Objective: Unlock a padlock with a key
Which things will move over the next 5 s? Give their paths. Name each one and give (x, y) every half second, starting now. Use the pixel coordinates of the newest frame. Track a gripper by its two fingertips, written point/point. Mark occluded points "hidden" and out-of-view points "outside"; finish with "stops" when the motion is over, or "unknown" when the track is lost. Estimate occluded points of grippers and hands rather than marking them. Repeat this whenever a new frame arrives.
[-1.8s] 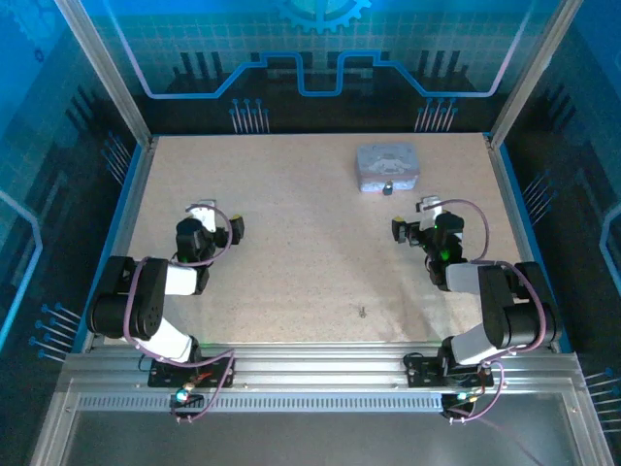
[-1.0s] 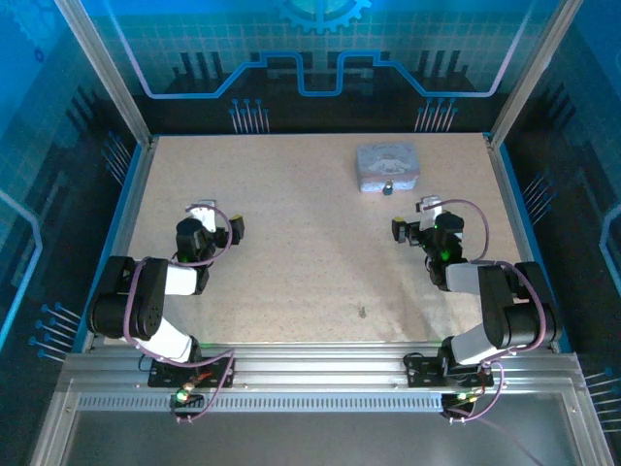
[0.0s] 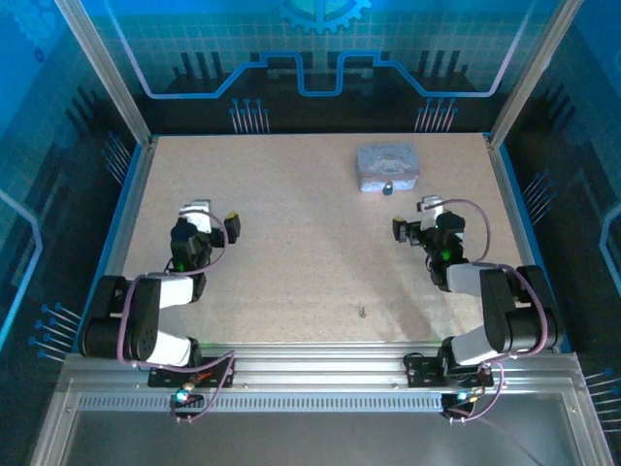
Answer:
robot's left gripper: (186, 219)/(219, 213) (182, 207)/(213, 194) (221, 226)/(250, 215) (249, 243)/(277, 232) (255, 244)/(282, 233) (256, 245)/(283, 234) (256, 246)/(283, 235) (256, 245)/(283, 235) (256, 245)/(283, 235) (273, 236)/(295, 230) (304, 224)/(315, 225)
robot's right gripper: (403, 215)/(435, 212) (405, 208)/(439, 208) (377, 240)/(406, 241) (362, 280)/(383, 279) (364, 303)/(378, 304) (364, 309)/(374, 310) (358, 310)/(368, 310) (359, 312)/(367, 311) (361, 309)/(362, 309) (354, 286)/(354, 286) (341, 256)/(341, 256)

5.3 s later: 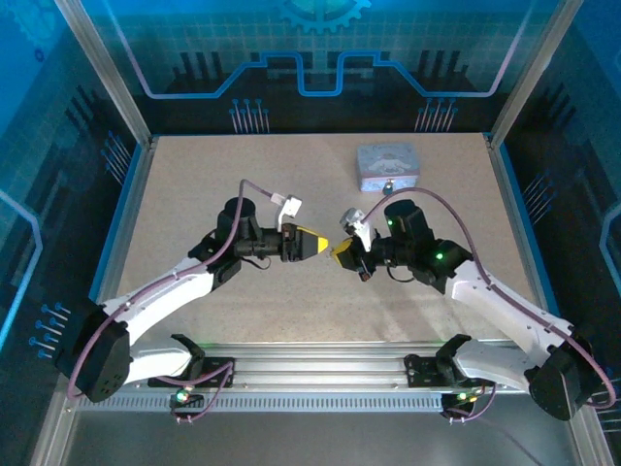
small metal key: (330, 254) (328, 255) (329, 254) (332, 251) (331, 247) stops
robot's left gripper: (316, 230)/(324, 232) (324, 235)/(329, 236) (328, 236)/(328, 236) (327, 230)/(328, 230) (327, 227)/(327, 227) (326, 226)/(326, 226) stops
robot's right gripper: (334, 250)/(334, 250) (330, 251)/(330, 250) (331, 250)/(332, 250) (340, 250)/(345, 242) (332, 246)/(337, 239) (328, 248)/(332, 242) (327, 248)/(331, 243) (330, 246)/(331, 245) (332, 249)/(335, 244) stops

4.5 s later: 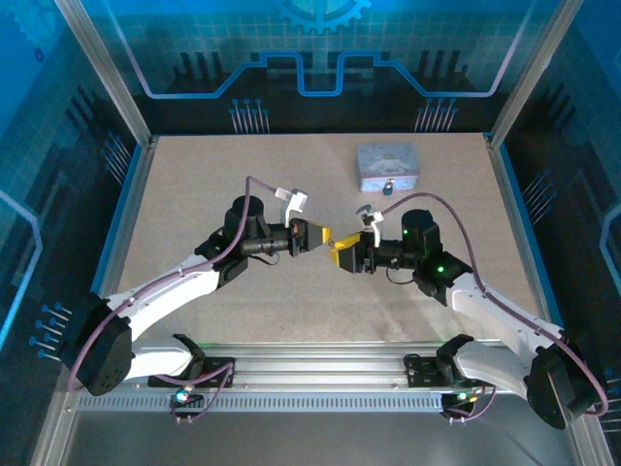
small metal key: (331, 243) (330, 243) (330, 243) (330, 242) (331, 240) (340, 240) (361, 240) (383, 241) (387, 242) stops
robot's left gripper: (324, 223)/(324, 223) (323, 224)/(323, 224) (323, 224)/(323, 224) (323, 224)/(323, 224) (323, 222)/(323, 222) (319, 221)/(326, 222) (317, 203)/(336, 201) (329, 189)/(353, 182) (336, 179)/(357, 168) (342, 179)/(360, 167) (337, 184)/(353, 174)
robot's right gripper: (331, 248)/(337, 242) (332, 247)/(338, 241) (329, 247)/(333, 242) (329, 245)/(331, 243) (333, 241)/(333, 240) (338, 244)/(339, 244) (366, 241)/(366, 241) (389, 243)/(390, 243) (391, 245)/(391, 245) stops

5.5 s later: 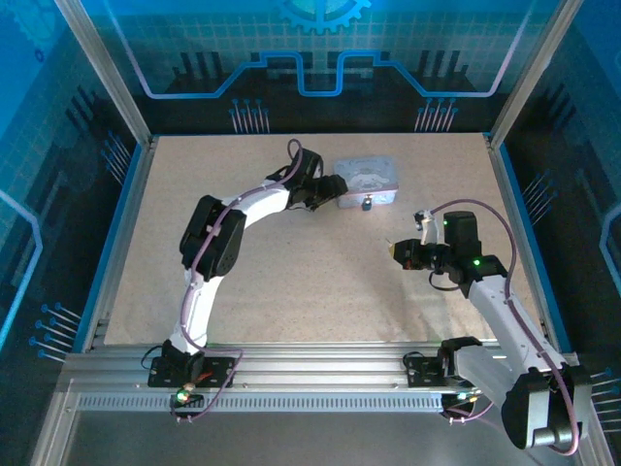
small metal key: (389, 243) (389, 245) (388, 245) (381, 244) (372, 242) (352, 224) (331, 211) (312, 201) (305, 201) (303, 205) (302, 208)
light blue tin box: (366, 182) (339, 199) (324, 211) (320, 213) (319, 211) (319, 211) (319, 211) (318, 211) (317, 212) (315, 214) (314, 216)
small dark padlock: (367, 205) (347, 222) (323, 237) (311, 238) (308, 234) (308, 233) (307, 233) (307, 233) (305, 234) stops
robot's left gripper: (317, 197)/(334, 188) (292, 224)/(310, 215) (263, 233)/(281, 223) (255, 218)/(274, 208) (243, 216)/(267, 205) (260, 238)/(283, 234) (274, 232)/(295, 229) (278, 237)/(299, 237) (281, 234)/(301, 234) (283, 242)/(302, 242) (285, 237)/(301, 238)
robot's right gripper: (394, 247)/(394, 247) (392, 248)/(393, 248) (392, 249)/(392, 249) (389, 246)/(389, 246) (377, 243)/(377, 243) (355, 228)/(356, 228) (324, 199)/(324, 199) (310, 200)/(310, 200) (308, 204)/(309, 204) (304, 210)/(305, 210) (304, 210)/(305, 210)

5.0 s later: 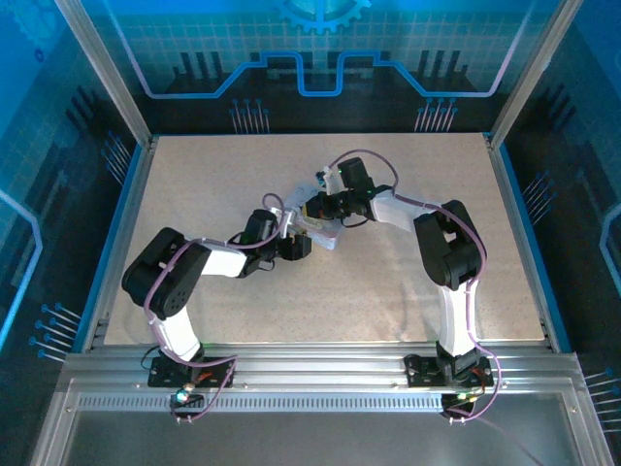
small metal key: (302, 208) (302, 208) (302, 208) (301, 208) (301, 208) (302, 208) (311, 213) (327, 239) (326, 268) (321, 266) (321, 265)
small dark padlock: (303, 238) (303, 238) (304, 238) (304, 238) (305, 239) (307, 240) (310, 245) (310, 249) stops
robot's left gripper: (285, 237)/(302, 238) (290, 235)/(303, 236) (296, 237)/(307, 237) (297, 237)/(306, 238) (297, 237)/(306, 236) (299, 237)/(306, 236) (298, 244)/(304, 243) (300, 249)/(305, 247) stops
robot's right gripper: (304, 210)/(305, 210) (304, 211)/(304, 211) (304, 211)/(304, 211) (304, 211)/(304, 211) (303, 211)/(303, 211) (303, 211)/(304, 212) (313, 208)/(313, 208) (330, 240)/(330, 240) (330, 268)/(331, 268) (326, 267)/(326, 266) (325, 265)/(325, 265)

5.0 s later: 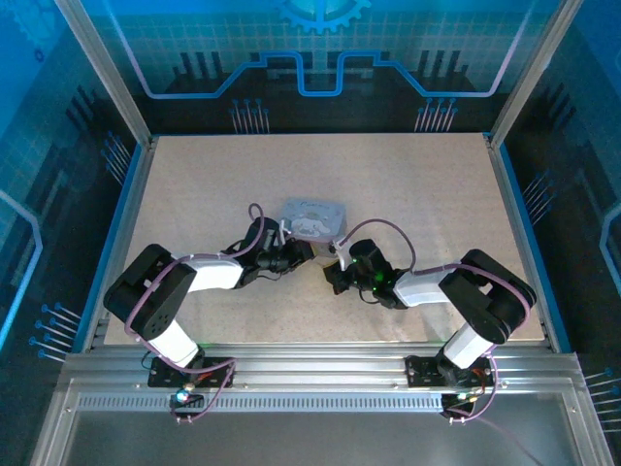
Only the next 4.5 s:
robot's left gripper: (301, 251)/(306, 248) (302, 254)/(307, 251) (302, 255)/(307, 251) (302, 254)/(307, 251) (303, 254)/(307, 251) (302, 251)/(306, 247) (301, 248)/(306, 244) (303, 253)/(309, 248) (299, 258)/(312, 249) (289, 256)/(304, 246)
robot's right gripper: (325, 266)/(326, 265) (326, 263)/(326, 263) (325, 263)/(326, 263) (324, 262)/(325, 262) (322, 262)/(323, 262) (320, 257)/(320, 256) (319, 254)/(319, 254) (321, 259)/(321, 259) stops

